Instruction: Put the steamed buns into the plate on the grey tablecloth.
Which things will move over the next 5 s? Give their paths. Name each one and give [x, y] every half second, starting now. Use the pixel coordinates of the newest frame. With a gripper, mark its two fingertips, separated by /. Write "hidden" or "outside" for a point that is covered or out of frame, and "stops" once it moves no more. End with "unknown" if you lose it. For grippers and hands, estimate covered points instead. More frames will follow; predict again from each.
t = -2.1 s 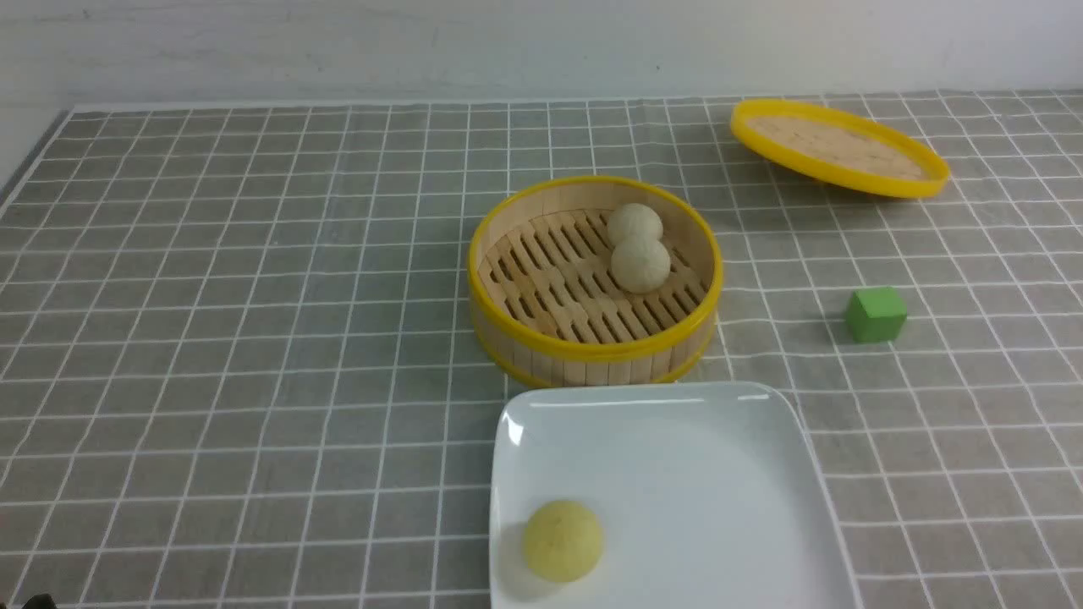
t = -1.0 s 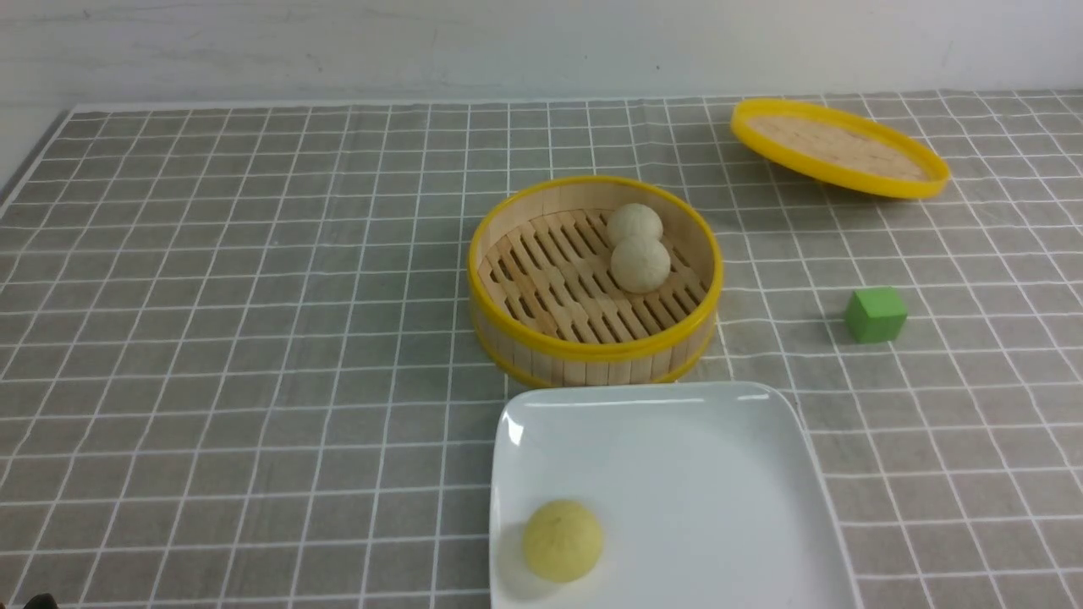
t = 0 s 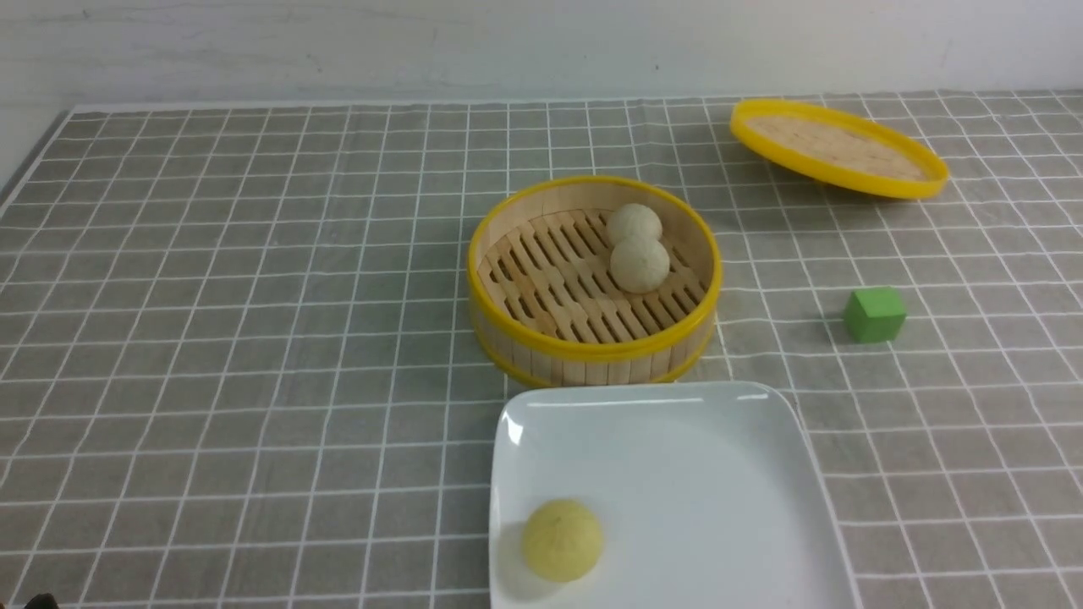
white steamed bun: [640, 264] [640, 264] [640, 264] [647, 263] [661, 333] [677, 450] [687, 521] stops
white steamed bun: [635, 230] [635, 230] hidden hidden hidden hidden [646, 215] [673, 176] [701, 137] [737, 198] [717, 304]
black robot gripper: outside [843, 298]/[824, 257] [713, 278]/[721, 254] [648, 266]/[640, 248] [661, 318]/[624, 298] [657, 405]/[608, 387] [666, 409]/[613, 392] [692, 291]/[647, 272] [719, 173]/[682, 153] [783, 184]/[738, 160] [836, 252]/[792, 231]

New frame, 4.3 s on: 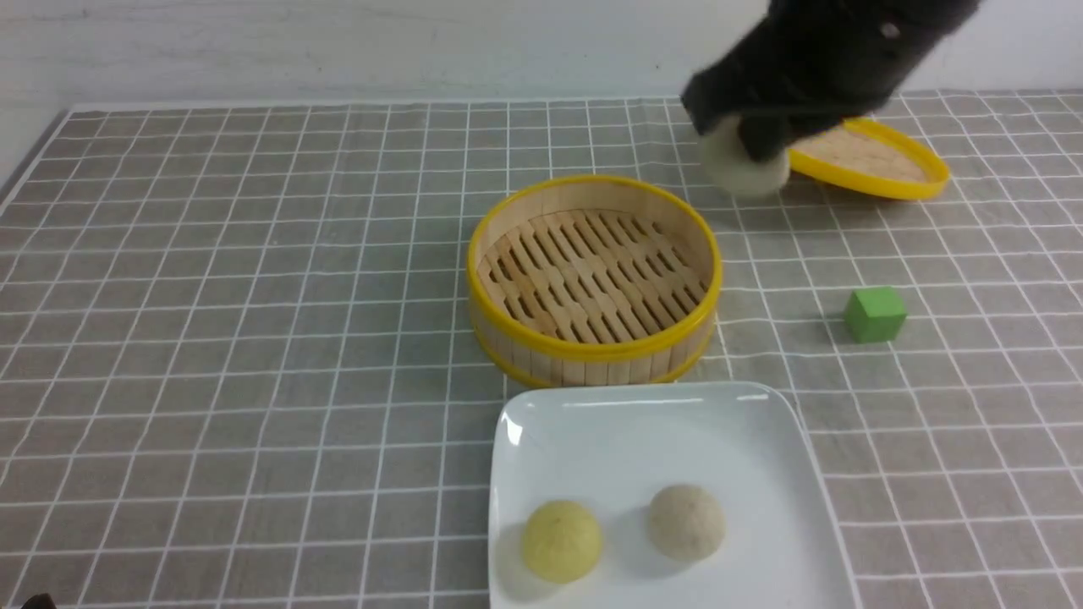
white steamed bun: [745, 156] [725, 262] [705, 368] [689, 453] stops
black robot gripper: [761, 157]/[716, 132] [815, 225]/[770, 203] [868, 293]/[825, 273] [910, 347]/[868, 330] outside outside outside outside outside outside outside

